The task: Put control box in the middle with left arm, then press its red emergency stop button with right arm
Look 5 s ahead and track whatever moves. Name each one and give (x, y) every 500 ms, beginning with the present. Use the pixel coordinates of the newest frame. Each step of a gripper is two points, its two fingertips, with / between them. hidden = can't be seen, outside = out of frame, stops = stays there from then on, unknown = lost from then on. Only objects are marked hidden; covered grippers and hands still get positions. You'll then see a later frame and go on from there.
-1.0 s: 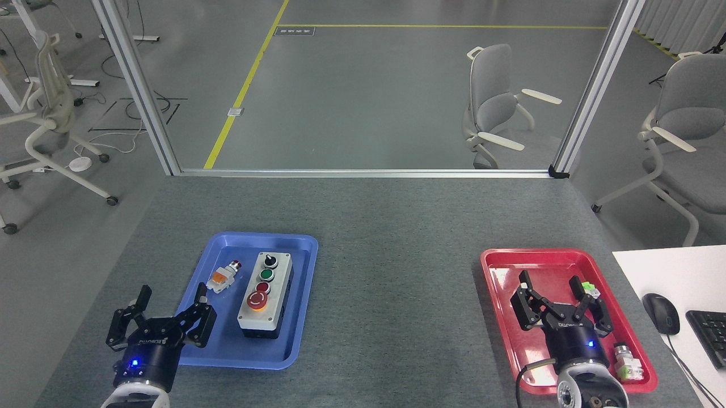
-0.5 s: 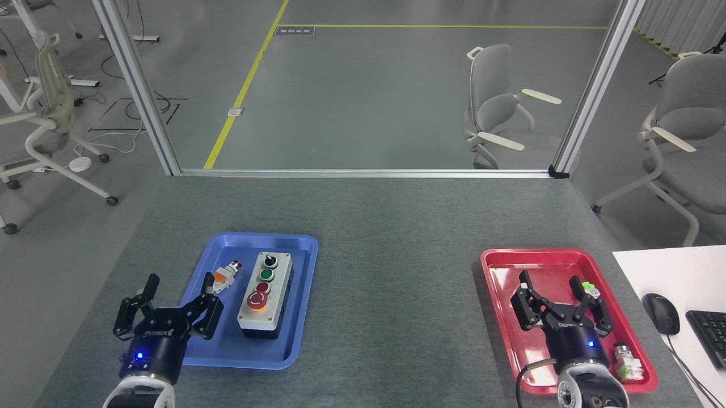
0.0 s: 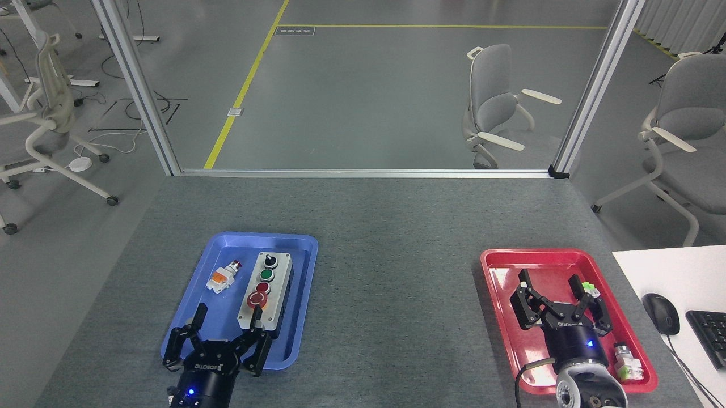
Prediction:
gray control box with buttons: (265, 295) (265, 295) (265, 295) (265, 295) (265, 293) (263, 283) (291, 262) (356, 262) (405, 297) (410, 314) (410, 317)
robot's left gripper: (203, 304)/(253, 305) (238, 321)/(284, 322) (234, 318)/(278, 318) (234, 315)/(278, 314) (239, 304)/(278, 301) (259, 294)/(259, 294) (260, 253)/(260, 253) (366, 267)/(366, 267) (394, 308)/(394, 308) (393, 313)/(409, 323) (382, 308)/(419, 332)

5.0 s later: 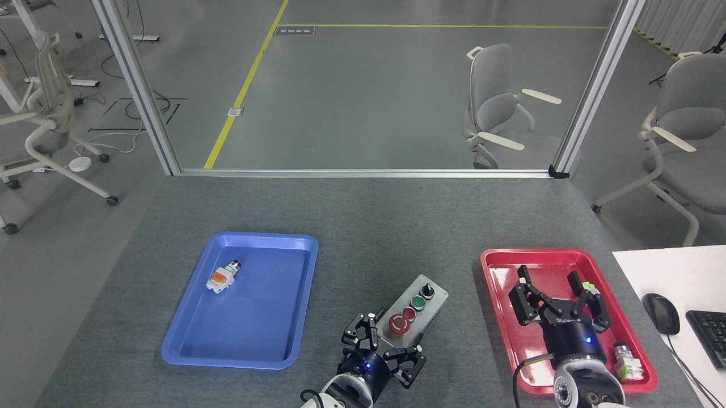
robot's left gripper: (382, 309)/(418, 332) (382, 316)/(421, 341) (318, 326)/(357, 350) (216, 282)/(262, 295) (166, 237)/(215, 235) (162, 242)/(207, 234) (163, 241)/(208, 232) (172, 247)/(217, 240) (170, 258)/(216, 254) (171, 261)/(217, 257) (173, 265)/(218, 260)
robot's right gripper: (568, 273)/(522, 269) (560, 264)/(516, 263) (503, 256)/(503, 256) (456, 273)/(456, 273) (410, 289)/(410, 289) (401, 313)/(401, 313) (397, 319)/(397, 319) (396, 327)/(396, 327) (438, 278)/(409, 294) (541, 230)/(503, 232) (583, 276)/(534, 273)

